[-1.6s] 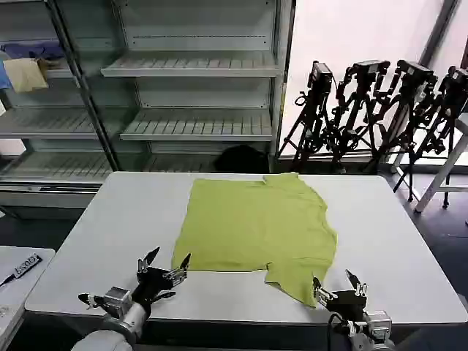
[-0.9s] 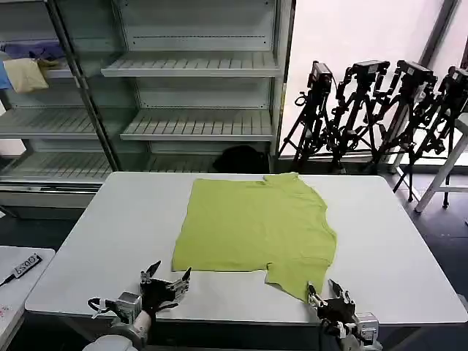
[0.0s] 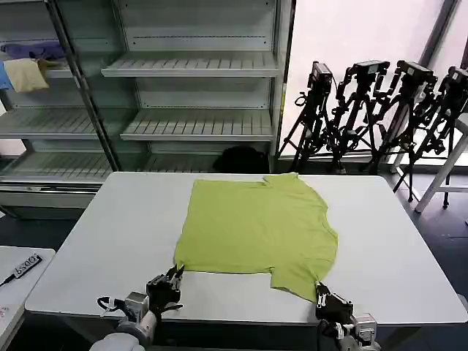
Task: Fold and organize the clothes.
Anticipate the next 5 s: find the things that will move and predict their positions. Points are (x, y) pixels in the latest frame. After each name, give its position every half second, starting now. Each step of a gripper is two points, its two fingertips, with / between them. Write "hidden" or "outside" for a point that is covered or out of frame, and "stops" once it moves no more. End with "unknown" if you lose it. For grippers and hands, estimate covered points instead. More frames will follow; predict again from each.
lime green t-shirt: (260, 233) (260, 225) (260, 217) (259, 213) stops
robot's left gripper: (182, 266)/(182, 266) (182, 252)/(182, 252) (184, 230)/(184, 230) (184, 222)/(184, 222) (184, 221)/(184, 221) (171, 218)/(194, 222) (171, 217)/(195, 222) (172, 223)/(196, 228) (172, 227)/(196, 232) (186, 235)/(186, 235) (189, 237)/(189, 237)
robot's right gripper: (318, 278)/(318, 278) (323, 253)/(323, 253) (316, 222)/(316, 222) (309, 209)/(309, 209) (307, 205)/(307, 205) (296, 202)/(319, 202) (305, 209)/(329, 209) (321, 223)/(345, 224) (332, 229)/(337, 229) (334, 230)/(334, 230) (332, 231)/(332, 231)

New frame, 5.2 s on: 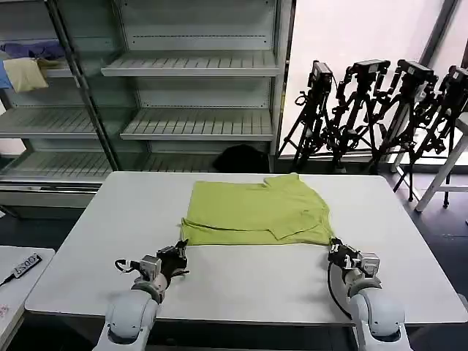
lime green t-shirt: (258, 214) (249, 228) (240, 243) (237, 246) stops
robot's left gripper: (187, 239)/(187, 239) (166, 252)/(166, 252) (139, 267)/(162, 271) (127, 269)/(156, 273) (126, 246)/(156, 249) (145, 209)/(172, 214) (166, 197)/(188, 203) (163, 198)/(183, 202) (160, 202)/(180, 205) (164, 202)/(181, 205) (174, 204)/(174, 204)
robot's right gripper: (330, 234)/(330, 234) (326, 256)/(326, 256) (305, 274)/(332, 273) (306, 272)/(334, 271) (306, 238)/(334, 238) (290, 202)/(315, 201) (278, 188)/(300, 187) (278, 191)/(299, 190) (277, 193)/(298, 192) (282, 198)/(290, 197) (285, 198)/(285, 198)

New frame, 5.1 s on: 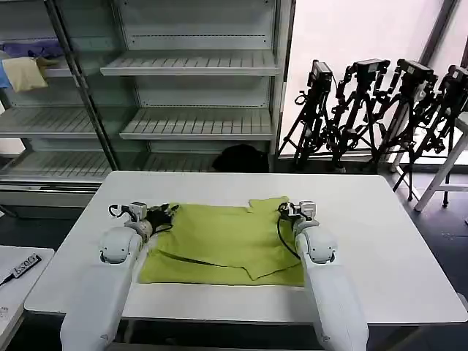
lime green t-shirt: (235, 245) (234, 243) (233, 245) (231, 248) (230, 251) stops
robot's left gripper: (174, 204)/(175, 204) (176, 204)/(176, 204) (170, 199)/(170, 199) (169, 209)/(169, 209) (163, 227)/(163, 227) (156, 228)/(179, 234) (172, 221)/(193, 230) (189, 224)/(189, 224) (189, 224)/(189, 224) (183, 220)/(183, 220) (171, 218)/(171, 218)
robot's right gripper: (285, 197)/(285, 197) (286, 196)/(286, 196) (288, 192)/(288, 192) (291, 208)/(291, 208) (296, 222)/(296, 222) (301, 231)/(301, 231) (299, 230)/(299, 230) (299, 230)/(299, 230) (298, 230)/(298, 230) (300, 225)/(300, 225) (298, 219)/(298, 219)

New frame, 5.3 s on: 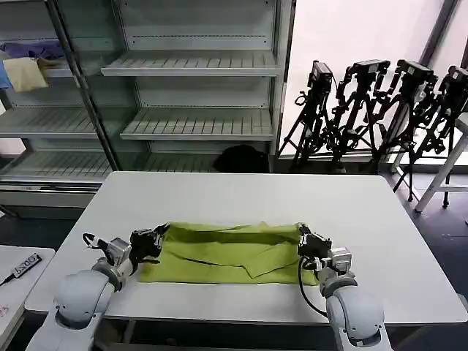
lime green t-shirt: (230, 254) (231, 256) (231, 256) (231, 256) (231, 256) (231, 256) (231, 256) (232, 256) (221, 254) (176, 248) (166, 248)
robot's left gripper: (169, 224)/(169, 224) (168, 236)/(168, 236) (161, 239)/(177, 249) (157, 233)/(180, 246) (150, 230)/(176, 237) (143, 238)/(169, 240) (159, 247)/(159, 247) (164, 250)/(164, 250) (159, 245)/(159, 245) (92, 219)/(92, 219) (124, 212)/(124, 212)
robot's right gripper: (298, 220)/(298, 220) (298, 231)/(298, 231) (289, 240)/(314, 233) (295, 245)/(320, 238) (303, 232)/(329, 227) (311, 210)/(339, 208) (311, 205)/(339, 204) (313, 203)/(341, 202) (315, 204)/(343, 203) (317, 208)/(344, 207) (318, 212)/(346, 211)

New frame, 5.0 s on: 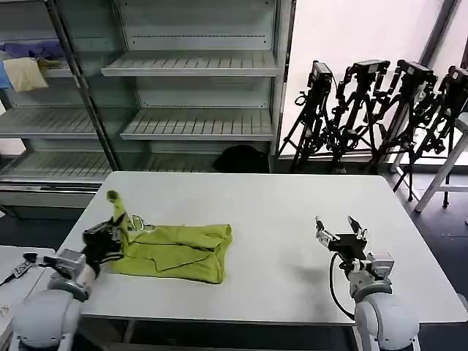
lime green t-shirt: (166, 248) (186, 250) (187, 252) (188, 253) (188, 253) (188, 253) (188, 253) (188, 253) (188, 253) (188, 253) (164, 248)
robot's left gripper: (124, 212)/(124, 212) (186, 222)/(186, 222) (207, 232)/(211, 234) (208, 238)/(232, 248) (224, 244)/(248, 255) (213, 222)/(238, 232) (148, 216)/(173, 221) (138, 230)/(162, 234) (150, 238)/(160, 240) (159, 245)/(159, 245) (157, 238)/(157, 238)
robot's right gripper: (318, 212)/(346, 211) (316, 213)/(344, 212) (316, 211)/(343, 210) (316, 212)/(343, 211) (315, 214)/(343, 213) (310, 215)/(337, 213) (299, 212)/(325, 208) (300, 216)/(326, 211) (299, 217)/(325, 211) (302, 215)/(327, 210) (305, 217)/(330, 212)

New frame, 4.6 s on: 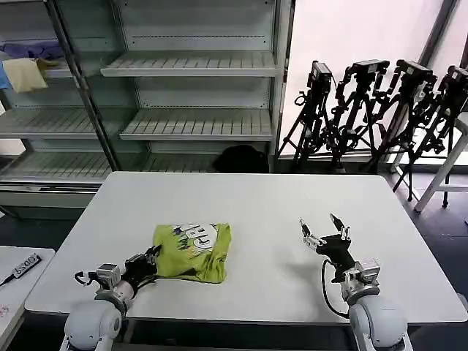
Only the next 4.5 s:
lime green t-shirt: (188, 253) (158, 247) (109, 233) (89, 228) (150, 243) (188, 250) (196, 253) (197, 253) stops
robot's left gripper: (160, 246)/(160, 246) (149, 234)/(149, 234) (77, 202)/(77, 202) (105, 199)/(105, 199) (196, 230)/(196, 230) (223, 233)/(245, 250) (222, 220)/(246, 235) (174, 206)/(202, 215) (138, 216)/(166, 220) (133, 221)/(161, 224)
robot's right gripper: (302, 215)/(327, 210) (306, 217)/(331, 213) (311, 219)/(336, 215) (318, 227)/(344, 223) (322, 233)/(348, 230) (304, 229)/(330, 226) (262, 238)/(287, 234) (224, 251)/(247, 250) (222, 253)/(228, 254) (233, 253)/(233, 253)

